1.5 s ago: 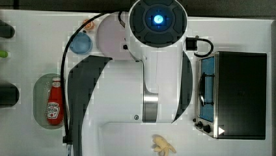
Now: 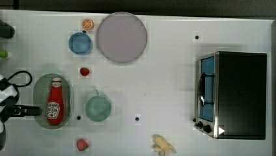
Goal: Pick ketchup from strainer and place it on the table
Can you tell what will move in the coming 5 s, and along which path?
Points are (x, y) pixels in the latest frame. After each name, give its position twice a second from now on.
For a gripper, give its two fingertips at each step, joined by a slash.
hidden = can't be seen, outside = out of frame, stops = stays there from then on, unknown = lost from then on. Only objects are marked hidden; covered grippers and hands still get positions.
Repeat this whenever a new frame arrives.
red ketchup bottle: (55, 102) (55, 102) (55, 102) (55, 102) (55, 101) (52, 98) (38, 87) (59, 60) (111, 41) hidden hidden
gripper: (37, 111)/(10, 110) (43, 113)/(21, 113) (57, 113)/(37, 112) (61, 113)/(42, 111) (65, 112)/(51, 111) (59, 111)/(46, 110) (44, 103)/(27, 100) (58, 76)/(40, 71) (137, 58)/(122, 50) (184, 76)/(172, 69) (169, 94)/(157, 87)

